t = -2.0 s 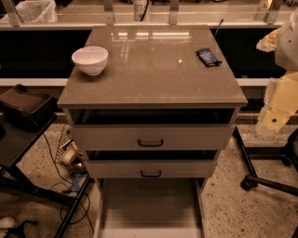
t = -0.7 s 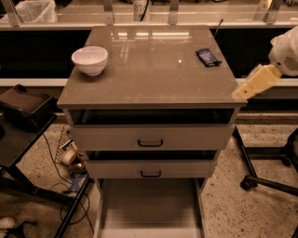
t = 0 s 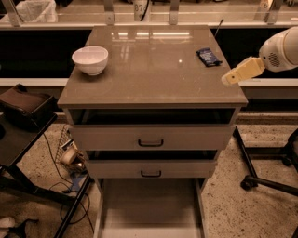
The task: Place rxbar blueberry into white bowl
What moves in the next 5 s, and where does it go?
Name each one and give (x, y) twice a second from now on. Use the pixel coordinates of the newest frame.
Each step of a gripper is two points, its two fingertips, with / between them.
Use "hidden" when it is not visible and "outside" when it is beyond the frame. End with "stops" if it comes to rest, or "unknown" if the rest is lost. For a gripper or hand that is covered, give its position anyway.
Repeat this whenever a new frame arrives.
blue rxbar snack bar: (208, 57) (208, 57) (208, 57) (208, 57) (208, 57) (208, 57) (208, 57) (207, 58) (205, 59) (202, 60) (202, 61)
robot gripper with yellow fingers: (224, 81)/(265, 47) (219, 78)/(259, 47) (209, 69)/(246, 45) (203, 63)/(237, 42) (199, 63)/(232, 44) (195, 65)/(226, 47) (192, 67)/(221, 50) (191, 66)/(214, 52) (192, 65)/(206, 55) (193, 63)/(197, 57) (193, 63)/(195, 58)

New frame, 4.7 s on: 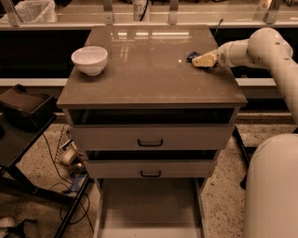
blue rxbar snack bar: (202, 61) (202, 61) (202, 61) (203, 59) (207, 53) (212, 47) (209, 43) (197, 35) (180, 23) (170, 20) (157, 22)
robot gripper with yellow fingers: (193, 63)/(195, 58) (193, 63)/(195, 58) (194, 62)/(195, 58) (195, 60)/(197, 56) (200, 55)/(202, 51) (205, 49)/(207, 45) (203, 45)/(204, 41) (191, 37)/(192, 33) (173, 26)/(175, 23) (163, 23)/(164, 20) (149, 25)/(150, 21)

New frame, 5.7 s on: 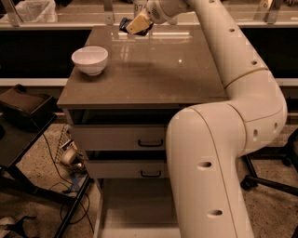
blue rxbar snack bar: (136, 27) (126, 29) (121, 30) (110, 31) (99, 33) (88, 45) (83, 50) (84, 49) (84, 52) (83, 55) (83, 55)
robot gripper with yellow fingers: (128, 30)/(129, 26) (117, 32)/(118, 28) (112, 33)/(113, 29) (101, 35)/(103, 30) (91, 36)/(92, 32) (80, 48)/(82, 43) (75, 53)/(77, 48) (77, 52)/(79, 47) (74, 56)/(82, 45) (80, 57)/(96, 39) (110, 44)/(130, 27)

